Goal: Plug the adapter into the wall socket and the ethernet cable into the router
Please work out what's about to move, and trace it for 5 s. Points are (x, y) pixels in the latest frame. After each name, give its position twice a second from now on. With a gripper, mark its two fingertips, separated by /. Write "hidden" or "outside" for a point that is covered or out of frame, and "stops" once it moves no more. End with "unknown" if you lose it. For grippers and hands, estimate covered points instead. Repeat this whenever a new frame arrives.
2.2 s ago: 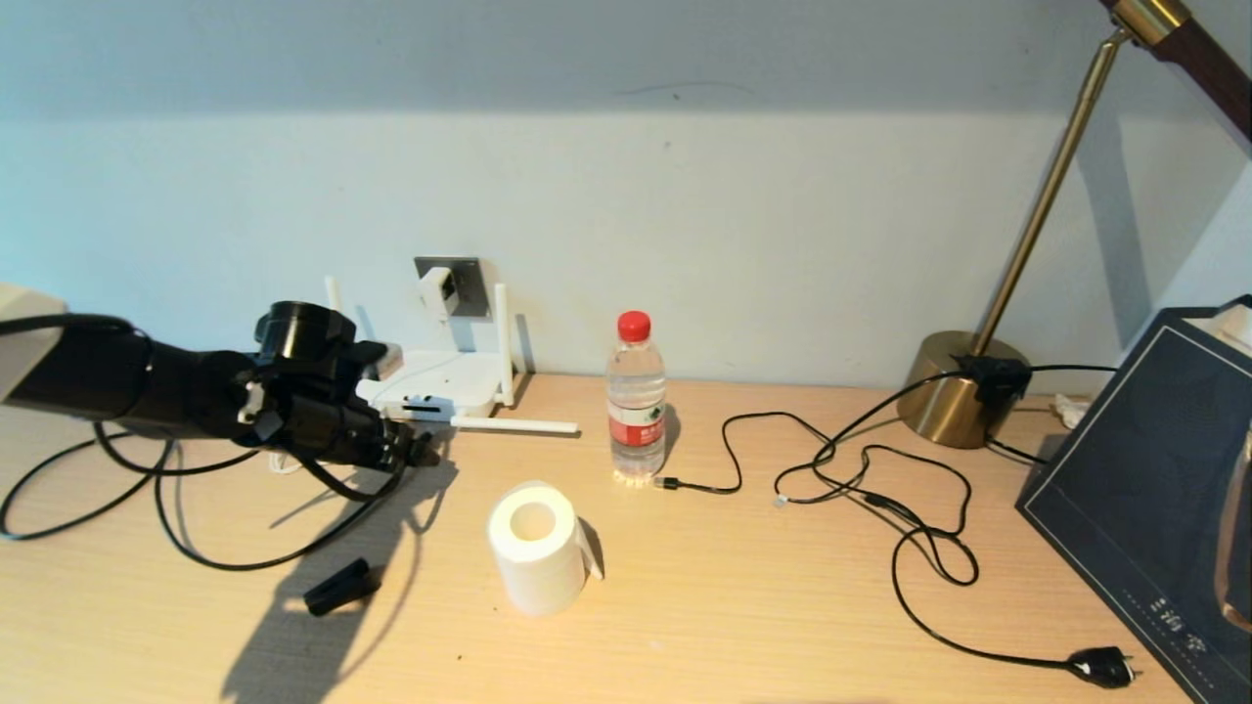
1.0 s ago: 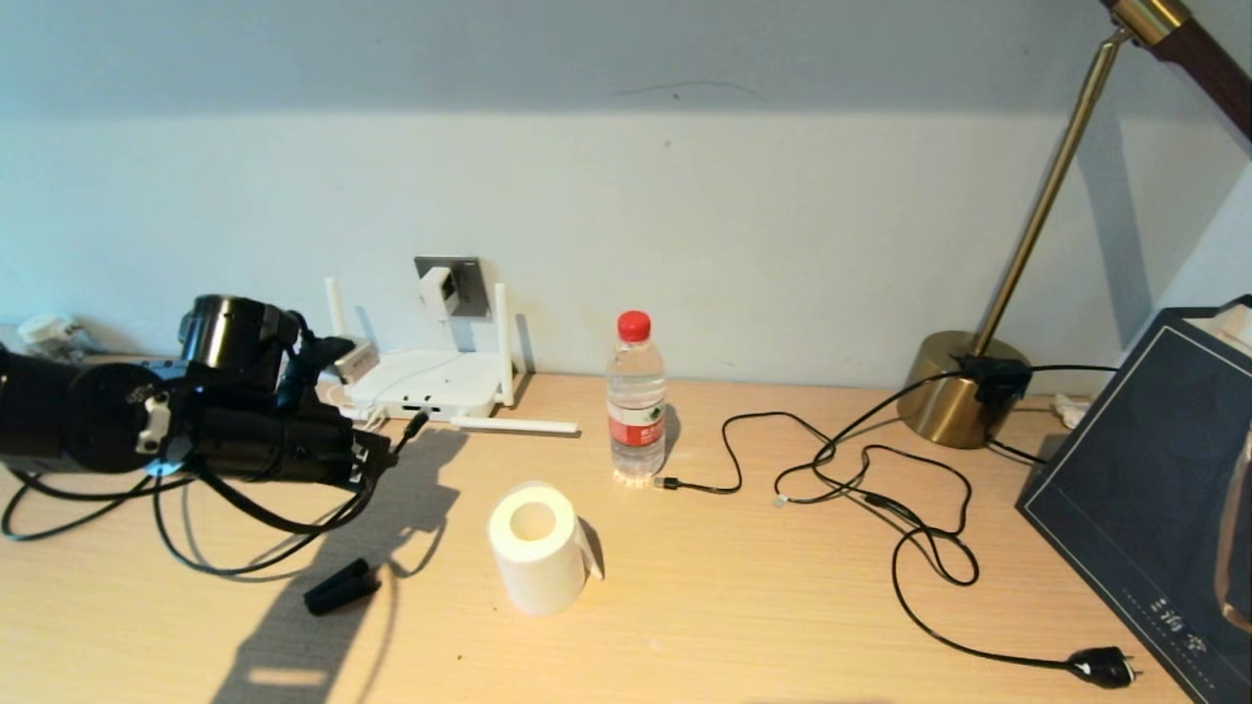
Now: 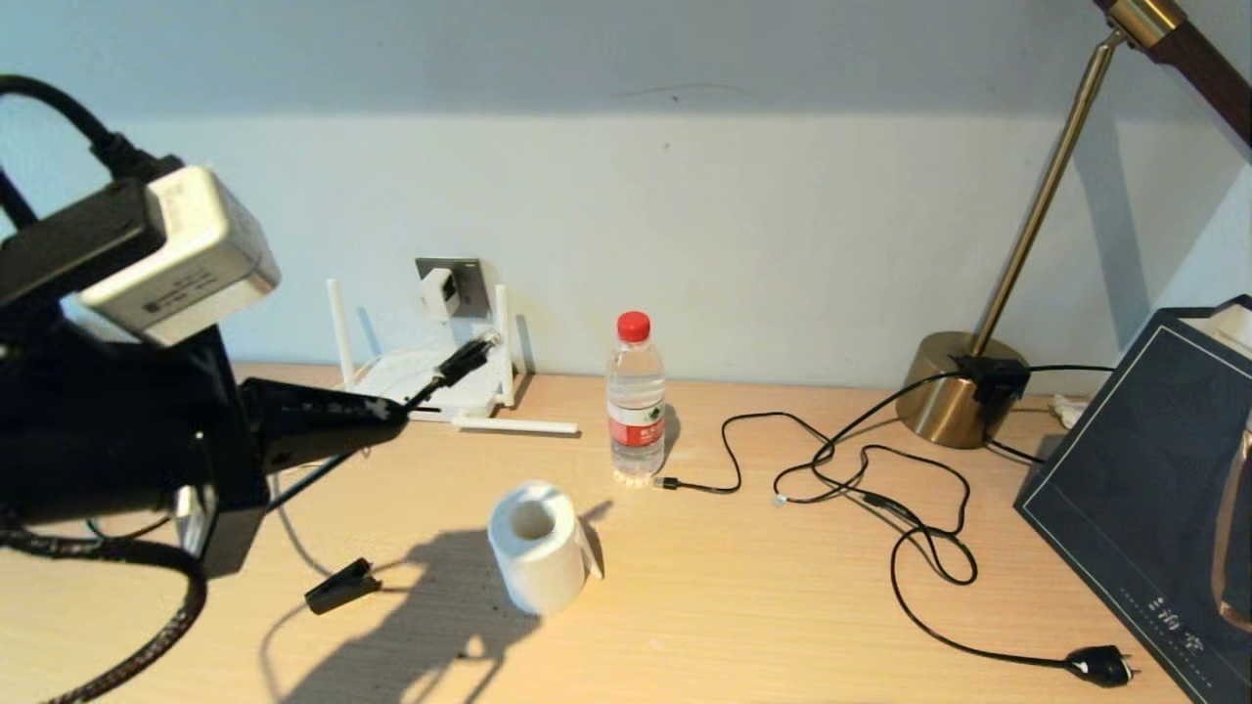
black ethernet cable: (293, 475) (275, 441) (346, 401) (498, 387) (494, 411) (491, 435) (489, 450) (489, 450) (491, 453) stops
robot's left gripper: (395, 401)/(397, 405) (316, 338)/(319, 341) (443, 323)/(445, 326) (695, 333)/(696, 337) (816, 411)/(816, 415) (806, 461)/(806, 465) (821, 459)/(822, 464) (825, 461)/(825, 465) (828, 462)/(829, 467) (827, 470)/(827, 474) (820, 452)/(826, 509)
robot's right gripper: outside outside (1247, 458)/(1247, 458) (1126, 420)/(1107, 446) (1110, 464)/(1066, 486) (1110, 501)/(1040, 489) (1029, 504)/(977, 489) (962, 458)/(929, 457) (935, 464)/(920, 463) (937, 468)/(934, 468) (941, 471)/(938, 470)

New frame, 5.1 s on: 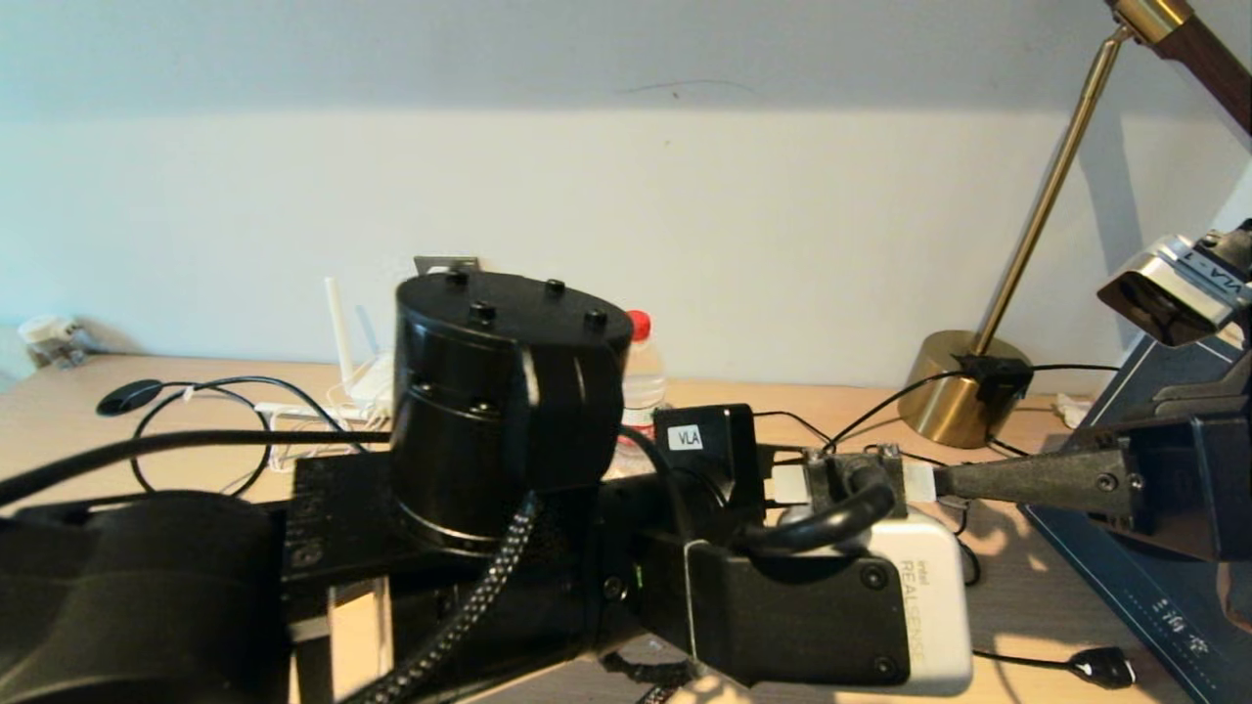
black ethernet cable: (489, 462) (505, 452) (509, 420) (507, 389) stops
robot's left gripper: (817, 442)/(825, 515) (796, 320)/(822, 469) (816, 251)/(849, 436) (739, 220)/(769, 395) (777, 191)/(803, 372) (790, 213)/(812, 392) (790, 234)/(810, 393) (812, 317)/(813, 325) (809, 315)/(810, 325) (803, 274)/(813, 352) (796, 232)/(816, 382)
robot's right gripper: (941, 473)/(938, 473) (957, 415)/(953, 426) (925, 338)/(923, 358) (853, 276)/(853, 296) (829, 295)/(830, 314) (833, 297)/(834, 317) (832, 300)/(833, 320) (825, 312)/(825, 333) stops

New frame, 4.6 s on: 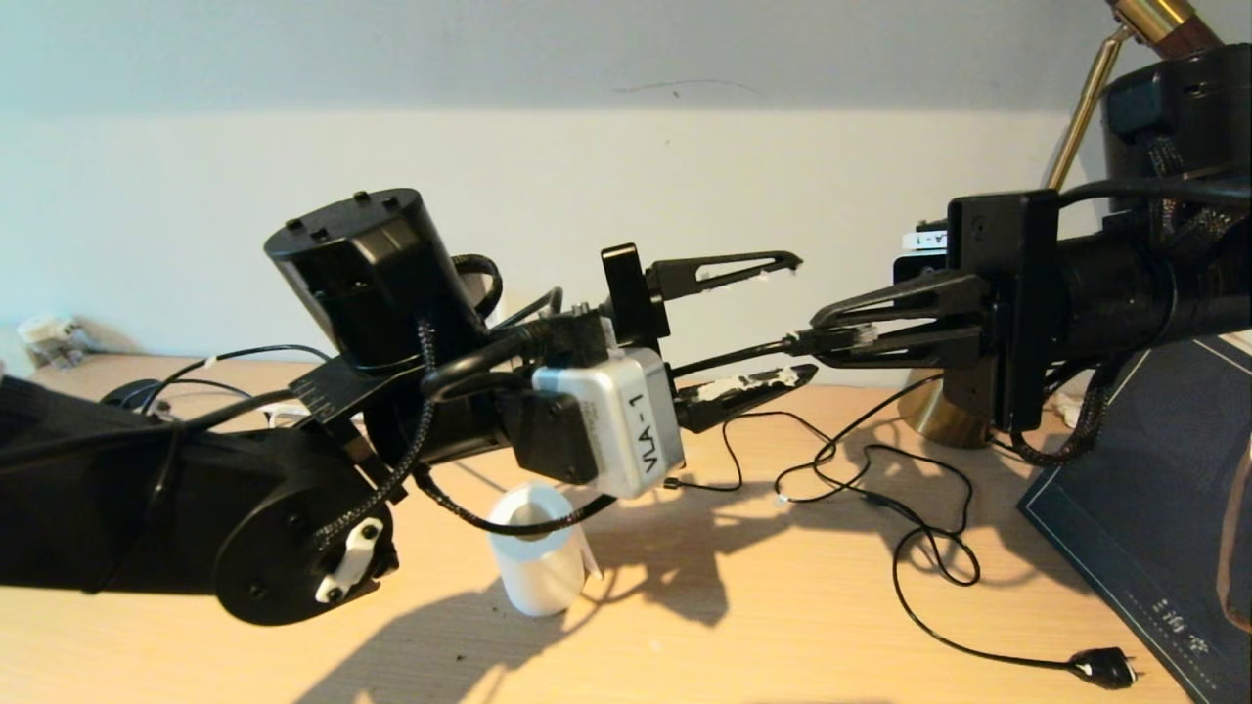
black ethernet cable: (501, 395) (505, 396) (505, 397) (505, 395) (505, 395) (441, 413) (355, 437) (272, 461) (237, 480) (204, 498) (186, 489)
robot's left gripper: (802, 262)/(815, 361) (795, 227)/(816, 386) (805, 243)/(823, 376) (826, 320)/(827, 329) (822, 325)/(823, 333) (735, 338)/(738, 345) (549, 321)/(554, 323) (442, 372)/(446, 371) (428, 398)/(433, 397) (424, 479)/(428, 479) (386, 469)/(390, 468)
robot's right gripper: (823, 321)/(824, 341) (830, 319)/(830, 339) (832, 317)/(833, 338) (833, 317)/(834, 337) (833, 315)/(833, 341) (870, 248)/(867, 374) (1066, 327)/(1080, 390) outside outside outside outside

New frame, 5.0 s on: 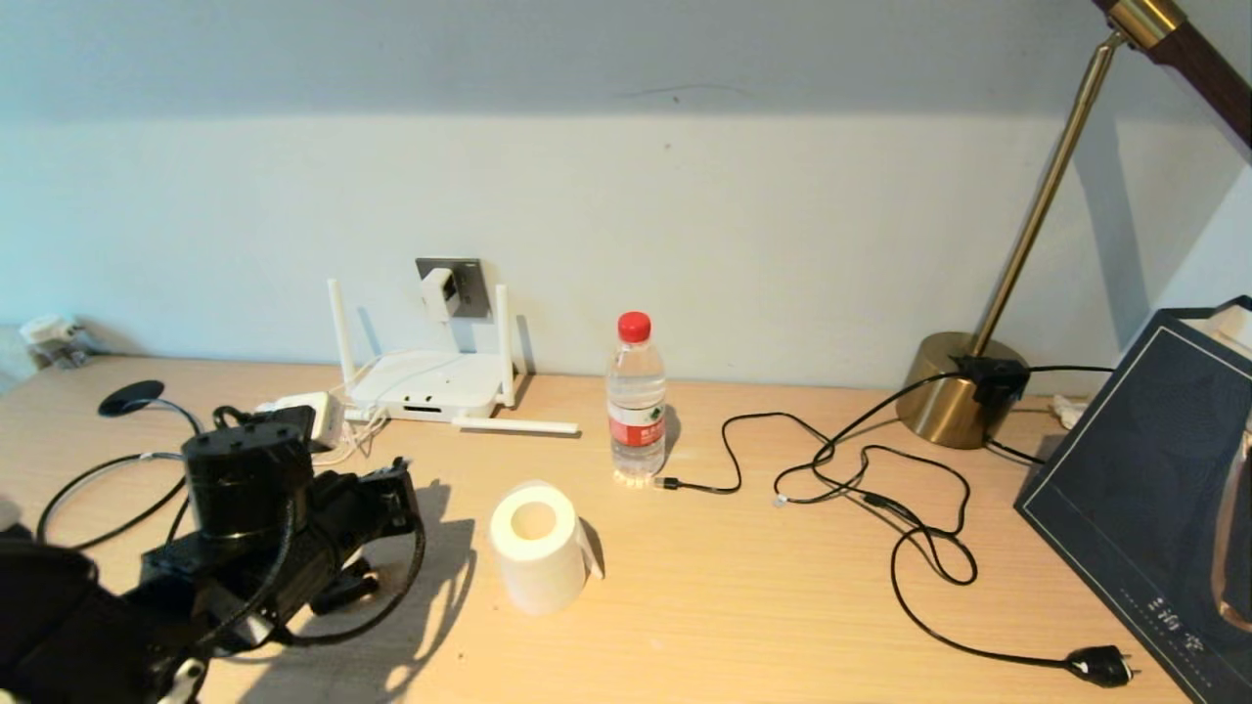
black ethernet cable: (186, 489) (195, 482) (198, 480) (202, 479) (204, 479) (205, 479) (207, 478) (211, 477) (215, 475) stops
robot's left gripper: (386, 469)/(390, 468) (398, 461)/(402, 461) (400, 457)/(404, 456) (405, 450)/(409, 450) (408, 444)/(412, 444) (404, 437)/(408, 437) (405, 435)/(408, 435) (408, 425)/(411, 425) (412, 427)/(415, 427) stops

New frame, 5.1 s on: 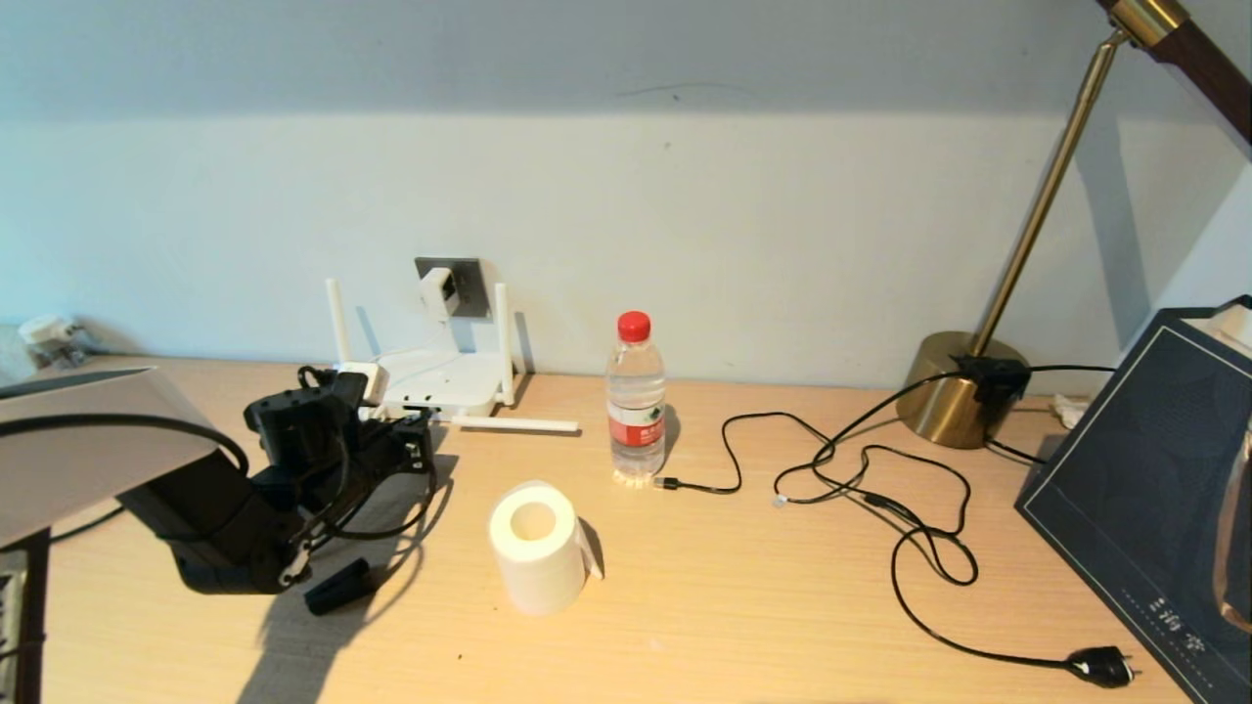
black ethernet cable: (221, 471) (221, 471) (222, 471) (224, 470) (225, 469) (223, 471) (221, 474) (217, 475) (207, 475) (198, 475) (194, 475)
robot's left gripper: (417, 419)/(421, 419) (418, 418)/(421, 418) (419, 418)/(422, 418) (419, 409)/(423, 410) (421, 411)/(425, 411) (422, 411)/(425, 411) (422, 415)/(425, 415) (415, 426)/(418, 426) (397, 424)/(400, 424) (374, 424)/(377, 425) (371, 428)/(374, 428)

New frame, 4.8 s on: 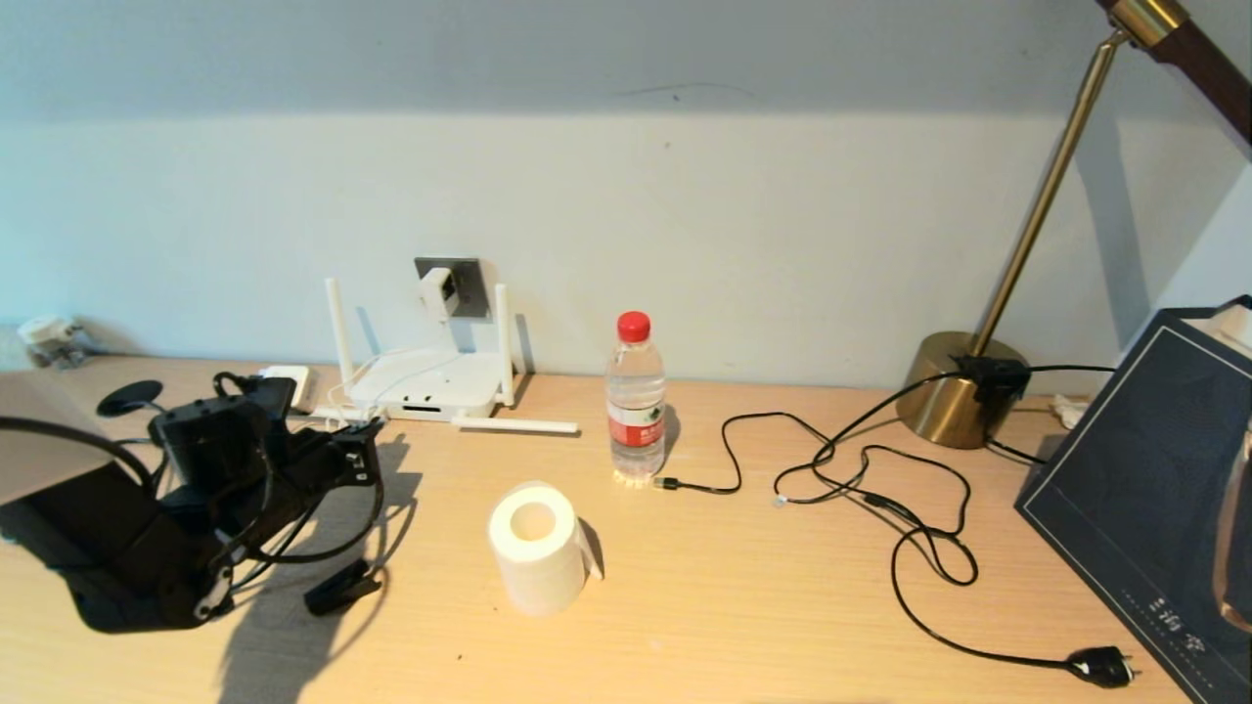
robot's left gripper: (368, 428)/(371, 428) (379, 423)/(382, 424) (388, 416)/(392, 416) (393, 417)/(396, 417) (401, 419)/(404, 419) (400, 417)/(403, 417) stops

